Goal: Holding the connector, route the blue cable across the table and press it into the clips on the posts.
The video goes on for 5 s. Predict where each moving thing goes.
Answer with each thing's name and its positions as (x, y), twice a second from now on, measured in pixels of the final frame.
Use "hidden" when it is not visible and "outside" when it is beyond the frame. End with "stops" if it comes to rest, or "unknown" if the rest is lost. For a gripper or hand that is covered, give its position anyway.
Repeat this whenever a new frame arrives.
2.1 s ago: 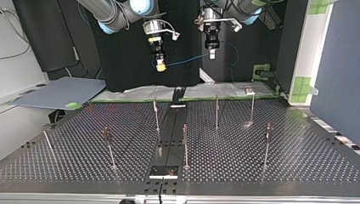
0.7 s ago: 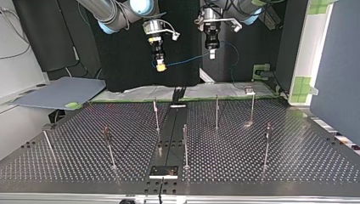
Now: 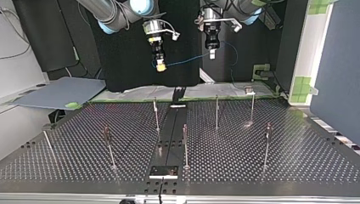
blue cable with connector: (207, 54) (207, 54) (207, 54) (207, 54) (207, 54) (207, 52) (207, 52) (210, 51) (212, 50) (215, 55) (219, 67)
robot's left gripper: (212, 58) (212, 58) (212, 58) (212, 58) (212, 58) (212, 56) (212, 56) (212, 56) (216, 55) (227, 57) (240, 69)
robot's right gripper: (162, 67) (162, 67) (162, 67) (162, 67) (162, 67) (162, 67) (162, 67) (166, 58) (167, 57) (178, 71) (181, 79)

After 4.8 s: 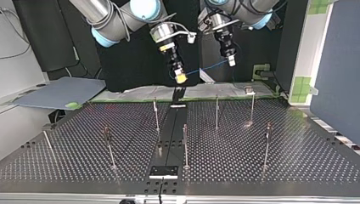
blue cable with connector: (217, 64) (224, 72) (233, 78) (238, 91) (244, 102) (247, 111) (249, 119) (249, 124) (249, 129) stops
robot's left gripper: (233, 65) (249, 73) (265, 82) (267, 98) (280, 110) (286, 120) (286, 127) (288, 133) (291, 145) (293, 145) (293, 138)
robot's right gripper: (182, 78) (183, 81) (195, 87) (202, 99) (207, 108) (212, 120) (211, 124) (213, 123) (211, 130) stops

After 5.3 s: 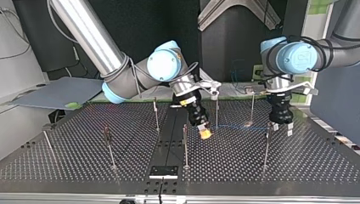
blue cable with connector: (249, 127) (249, 127) (249, 127) (249, 127) (249, 127) (249, 128) (249, 127) (248, 120) (246, 104) (243, 95) (242, 93)
robot's left gripper: (284, 132) (278, 118) (269, 109) (256, 112) (250, 126) (249, 136) (250, 134) (252, 126) (243, 110) (236, 95) (231, 92)
robot's right gripper: (206, 131) (205, 130) (204, 130) (202, 131) (201, 131) (200, 132) (200, 132) (201, 130) (198, 118) (194, 103) (190, 91)

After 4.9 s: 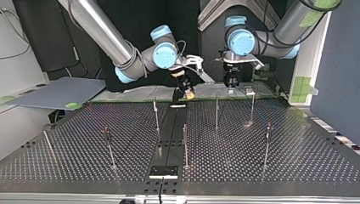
blue cable with connector: (242, 92) (242, 95) (240, 100) (238, 106) (237, 107) (236, 105) (235, 96) (234, 94) stops
robot's left gripper: (231, 93) (231, 96) (231, 104) (233, 115) (235, 118) (235, 111) (230, 97) (222, 93) (204, 93) (200, 101) (201, 105)
robot's right gripper: (190, 92) (187, 95) (184, 99) (176, 105) (175, 109) (175, 108) (173, 108) (172, 106) (170, 107) (168, 108) (167, 109)

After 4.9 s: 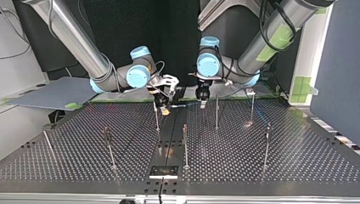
blue cable with connector: (232, 95) (232, 95) (232, 96) (231, 97) (231, 100) (228, 108) (226, 109) (225, 117) (222, 124) (221, 126) (221, 122)
robot's left gripper: (202, 104) (200, 103) (200, 104) (200, 109) (202, 116) (207, 122) (206, 125) (207, 137) (201, 143) (204, 148) (204, 141)
robot's right gripper: (167, 109) (167, 109) (166, 109) (165, 114) (160, 119) (150, 124) (150, 124) (150, 125) (141, 133) (134, 137) (133, 137)

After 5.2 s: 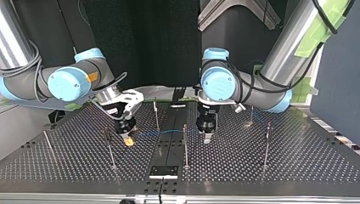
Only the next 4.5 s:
blue cable with connector: (221, 121) (219, 115) (217, 110) (216, 107) (215, 107) (214, 113) (213, 117) (213, 123) (211, 122) (210, 119)
robot's left gripper: (205, 138) (202, 124) (190, 117) (169, 118) (167, 128) (165, 138) (165, 134) (170, 130) (175, 115) (171, 101)
robot's right gripper: (133, 137) (134, 137) (131, 138) (128, 138) (128, 138) (128, 138) (128, 138) (130, 136) (132, 123) (138, 109)

